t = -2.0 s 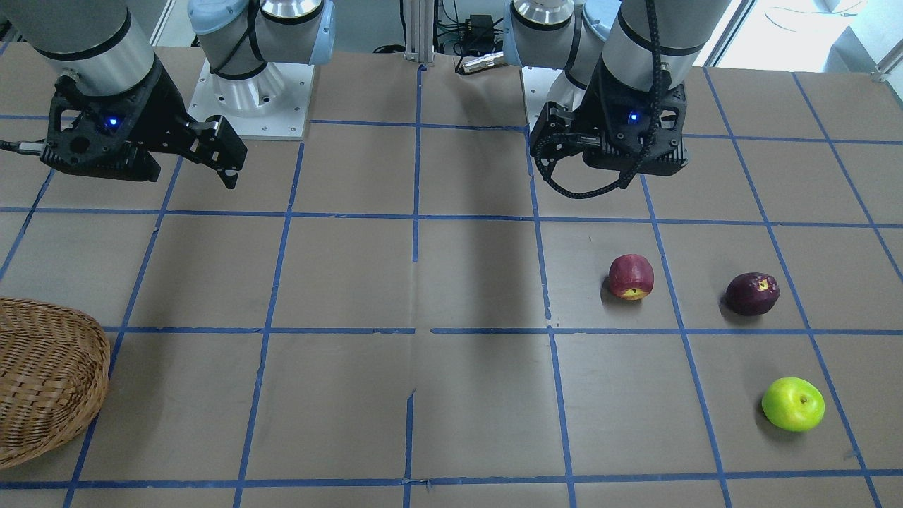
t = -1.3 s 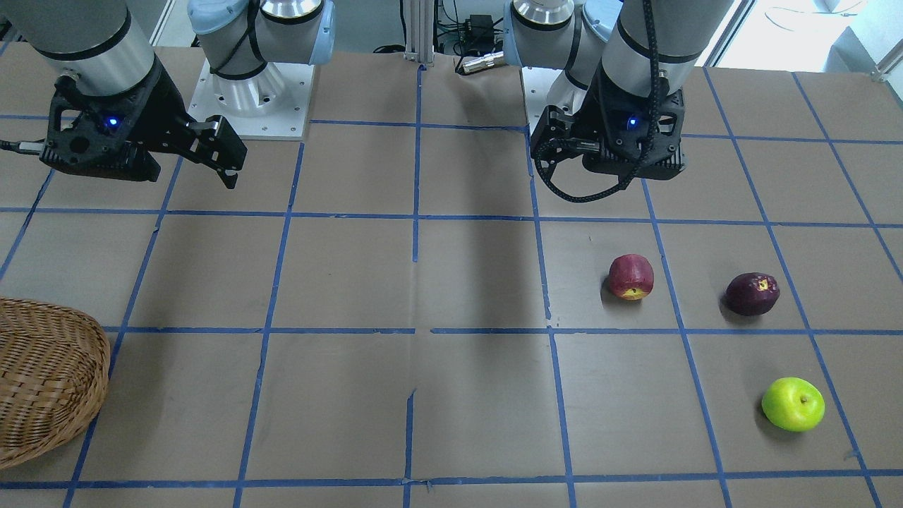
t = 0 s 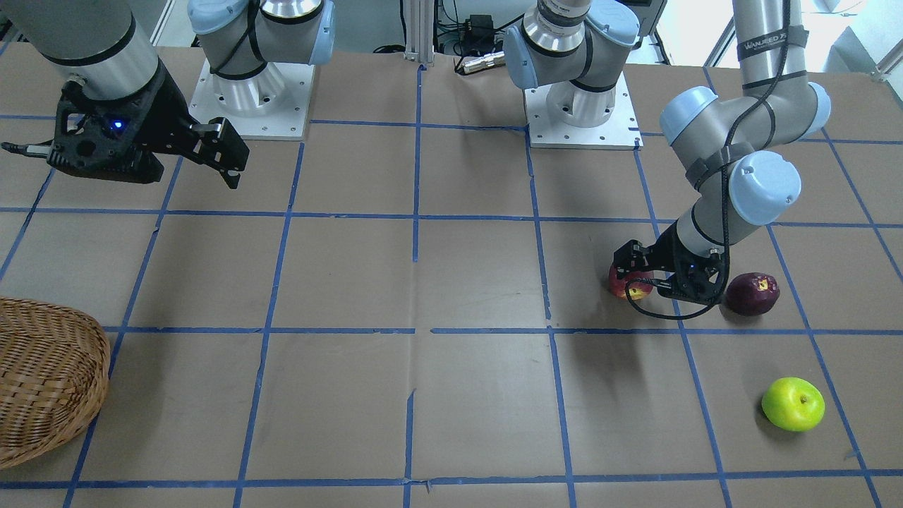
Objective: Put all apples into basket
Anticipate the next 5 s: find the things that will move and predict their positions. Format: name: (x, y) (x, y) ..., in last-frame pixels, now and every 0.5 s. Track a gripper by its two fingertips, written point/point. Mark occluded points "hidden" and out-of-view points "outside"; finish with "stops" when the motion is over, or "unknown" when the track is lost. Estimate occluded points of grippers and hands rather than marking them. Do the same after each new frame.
red apple: (631, 278) (631, 278) (630, 279) (573, 282) (474, 287) (416, 293) (414, 303) (412, 312) stops
robot's left gripper: (666, 284)/(620, 275) (652, 287)/(608, 280) (645, 287)/(608, 280) (585, 283)/(543, 278) (459, 287)/(417, 281) (433, 300)/(390, 294) (434, 307)/(382, 300) (522, 293)/(464, 287) (702, 274)/(644, 265) (779, 280)/(728, 270) (800, 289)/(752, 281)
robot's right gripper: (233, 184)/(163, 177) (238, 175)/(170, 168) (235, 161)/(165, 154) (237, 164)/(168, 156) (245, 172)/(179, 164) (243, 167)/(177, 160) (245, 164)/(179, 157) (245, 162)/(178, 154) (260, 186)/(194, 180) (348, 243)/(287, 237) (413, 284)/(358, 280)

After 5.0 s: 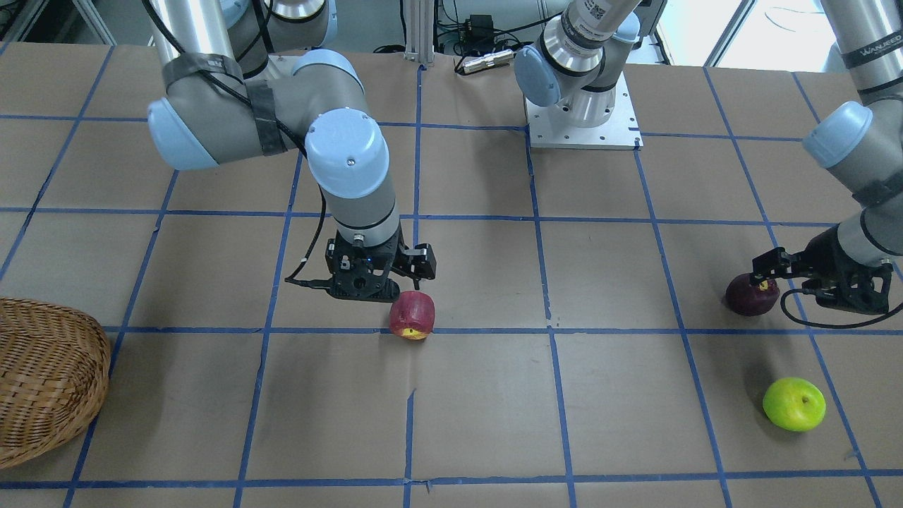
red apple: (412, 315) (412, 315) (412, 315) (385, 312) (296, 304) (208, 295) hidden hidden hidden hidden hidden
dark purple apple: (752, 294) (751, 294) (750, 294) (730, 291) (667, 282) (604, 273) (506, 279) (441, 292) (428, 303) (416, 314) (411, 319)
robot's left gripper: (800, 289)/(752, 281) (790, 294)/(744, 285) (776, 297)/(733, 288) (767, 294)/(728, 286) (773, 281)/(730, 272) (668, 264)/(621, 259) (509, 266)/(462, 269) (453, 295)/(410, 300) (433, 310)/(385, 315) (447, 300)/(395, 306) (616, 292)/(559, 293)
robot's right gripper: (412, 284)/(358, 280) (436, 296)/(385, 296) (437, 301)/(386, 300) (436, 316)/(389, 315) (415, 319)/(371, 316) (303, 298)/(252, 290) (68, 290)/(10, 281) outside outside outside outside

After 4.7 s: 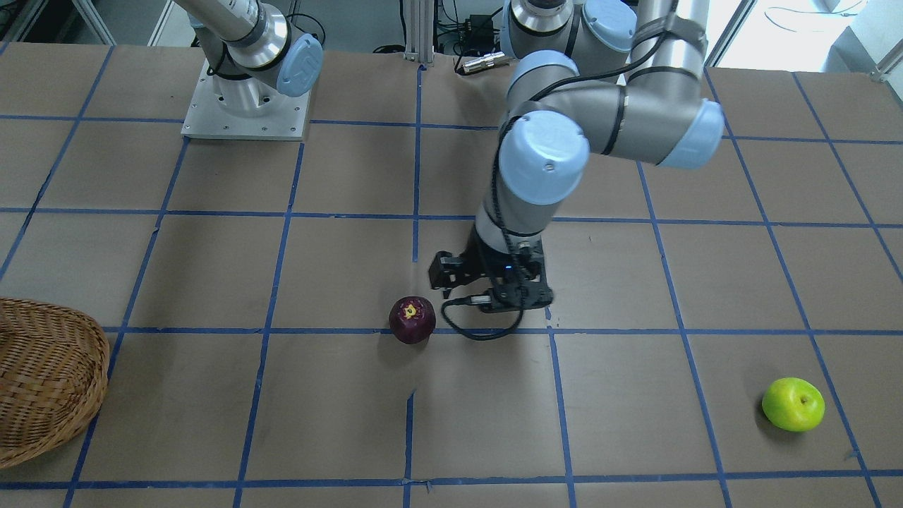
dark purple apple: (411, 319) (411, 319) (411, 319) (411, 319) (411, 319) (411, 319) (411, 319) (411, 319) (383, 321) (219, 332) (102, 340)
green apple: (793, 405) (793, 405) (793, 405) (793, 405) (791, 404) (789, 403) (782, 391) (751, 352) (674, 304) (588, 290) (502, 293)
robot's left gripper: (501, 289)/(446, 295) (699, 304)/(643, 300) (796, 354)/(739, 344) (830, 382)/(774, 373) (815, 398)/(764, 387) (807, 408)/(757, 397) (805, 396)/(760, 385) (776, 351)/(728, 340) (694, 294)/(648, 288) (611, 267)/(564, 268) (517, 281)/(469, 286)
robot's right gripper: outside (59, 313)/outside (293, 303)/(236, 284) (411, 308)/(359, 289) (426, 311)/(376, 293) (430, 316)/(381, 299) (432, 323)/(384, 306) (433, 323)/(389, 308) (427, 323)/(383, 308) (302, 341)/(251, 322) (86, 339)/(22, 328)

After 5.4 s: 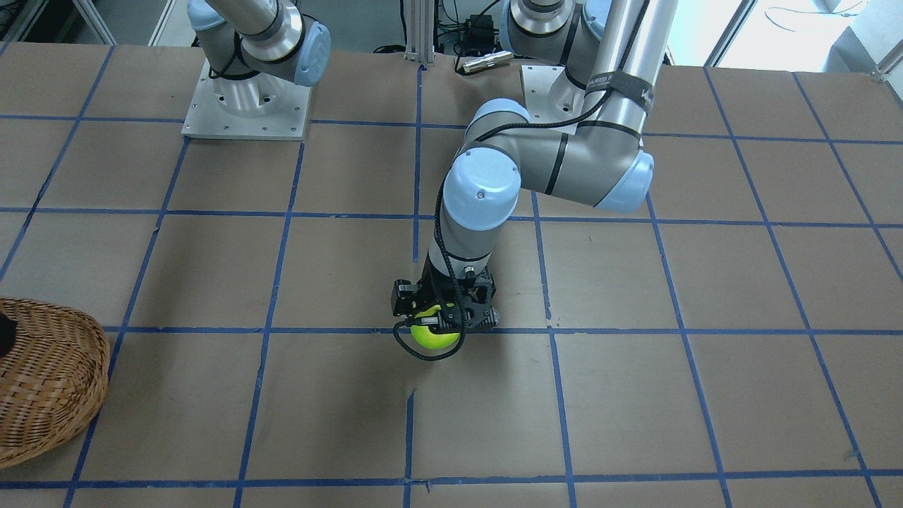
green apple: (433, 326) (418, 334) (408, 339) stops
robot's left gripper: (458, 316)/(411, 320) (434, 329)/(387, 332) (437, 329)/(383, 331) (507, 297)/(443, 294) (604, 240)/(535, 233) (637, 225)/(567, 216) (641, 213)/(571, 207) stops
robot's right gripper: (4, 339)/outside outside outside outside (66, 370)/outside (282, 368)/(220, 352) (406, 369)/(353, 351) (442, 357)/(392, 338) (439, 352)/(389, 333) (431, 342)/(381, 324) (433, 344)/(383, 328)

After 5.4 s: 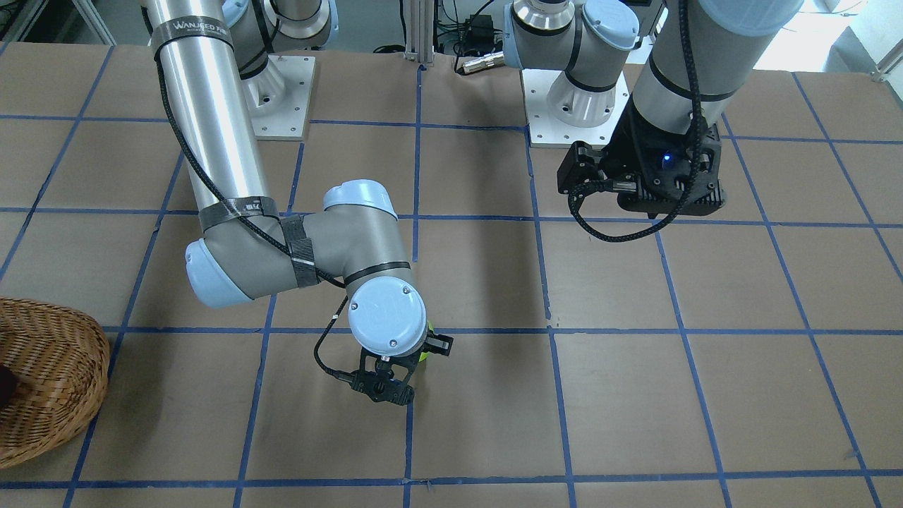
green apple: (408, 339) (273, 339) (138, 339) (35, 346) (7, 369) (18, 380) (29, 387) stops
robot's right gripper: (431, 345)/(385, 330) (412, 348)/(364, 331) (212, 347)/(156, 327) (48, 349)/outside (22, 376)/outside (37, 387)/outside (18, 374)/outside (27, 254)/outside (193, 181)/(115, 163) (251, 176)/(183, 163) (252, 179)/(186, 169)

